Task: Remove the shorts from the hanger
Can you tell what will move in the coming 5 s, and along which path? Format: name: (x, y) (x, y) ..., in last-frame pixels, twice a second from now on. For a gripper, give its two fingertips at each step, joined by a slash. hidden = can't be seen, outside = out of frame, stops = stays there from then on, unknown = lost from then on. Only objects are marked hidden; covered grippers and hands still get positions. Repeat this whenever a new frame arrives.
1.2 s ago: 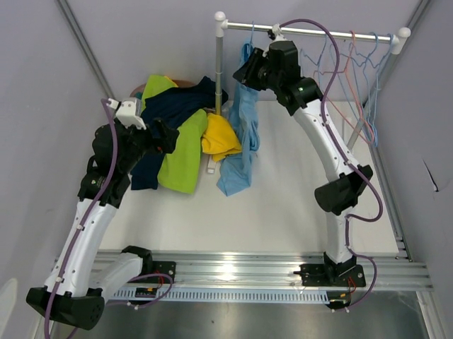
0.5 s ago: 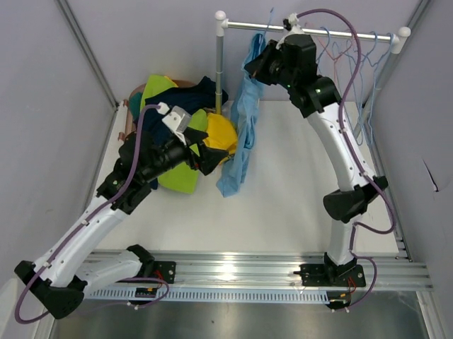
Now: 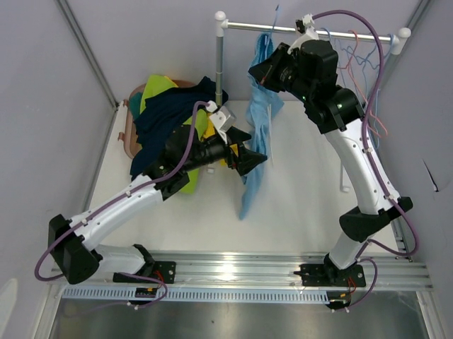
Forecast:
light blue shorts: (260, 120) (260, 123) (255, 131) (256, 159) (220, 140) (171, 127) (156, 131) (155, 136) stops
blue wire hanger: (266, 62) (272, 62) (279, 71) (282, 101) (292, 80) (295, 67) (292, 69) (292, 76) (286, 79) stops
second blue wire hanger: (341, 78) (343, 78) (328, 79) (329, 79) (323, 83) (322, 84) (319, 85) (322, 85) (314, 83) stops
pink wire hanger: (361, 86) (355, 85) (348, 85) (342, 80) (341, 85) (341, 88) (340, 88) (339, 88) (338, 88) stops
robot's left gripper: (251, 137)/(266, 156) (270, 144)/(270, 144) (255, 185)/(255, 185) (268, 137)/(268, 137) (227, 107)/(227, 107) (139, 12)/(139, 12) (156, 71)/(172, 68) (160, 73)/(185, 70) (139, 79)/(169, 78) (128, 152)/(157, 153) (123, 163)/(153, 161)
robot's right gripper: (251, 70)/(251, 70) (256, 69)/(257, 70) (271, 62)/(271, 62) (261, 97)/(262, 97) (295, 62)/(295, 62) (286, 65)/(287, 65) (286, 65)/(286, 66) (279, 70)/(288, 76) (294, 74)/(317, 87) (331, 137)/(357, 140) (324, 147)/(349, 149)

